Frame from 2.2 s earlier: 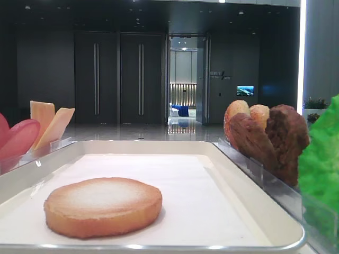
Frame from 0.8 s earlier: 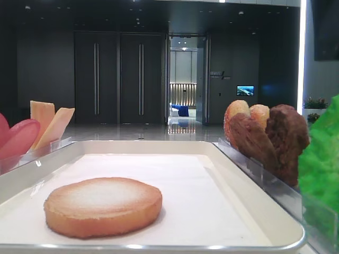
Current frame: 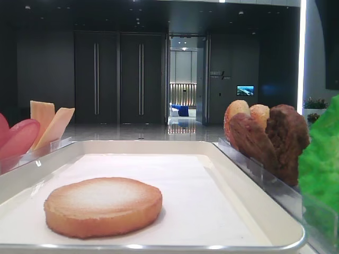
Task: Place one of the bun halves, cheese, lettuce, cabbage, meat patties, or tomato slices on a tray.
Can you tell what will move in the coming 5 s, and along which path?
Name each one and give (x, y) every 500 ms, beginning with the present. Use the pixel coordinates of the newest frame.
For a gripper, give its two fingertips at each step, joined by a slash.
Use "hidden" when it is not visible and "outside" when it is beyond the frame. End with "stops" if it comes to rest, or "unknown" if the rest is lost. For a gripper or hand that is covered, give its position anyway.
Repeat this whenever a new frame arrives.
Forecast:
green lettuce leaf: (335, 167) (336, 162) (333, 149) (330, 136) (308, 113) (264, 80) (221, 46) (161, 39) (93, 44) (46, 68) (42, 121)
robot's right gripper: outside outside outside outside outside outside outside outside outside (58, 4)/(62, 7) (57, 71)/(60, 73)

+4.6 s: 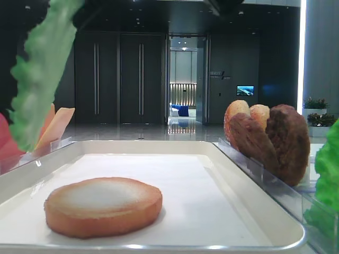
green lettuce leaf: (43, 74) (42, 128) (49, 135) (61, 152) (73, 159) (81, 157) (87, 157) (92, 158) (99, 169) (106, 181) (112, 193)
robot's right gripper: (58, 12)/(61, 15) (57, 76)/(60, 78) (58, 80)/(61, 82) (81, 109)/(84, 111) (90, 113)/(93, 114) (104, 118)/(107, 119) (114, 122)/(117, 122) (119, 123)/(121, 123) (113, 122)/(133, 124) (110, 125)/(157, 123) (110, 88)/(155, 94)

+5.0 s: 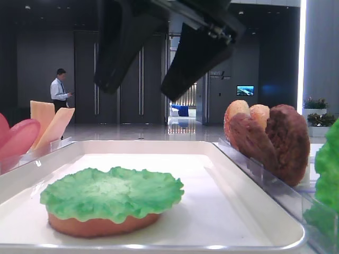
robot's right gripper: (110, 88)/(155, 94) (221, 53)/(248, 53) outside outside stops

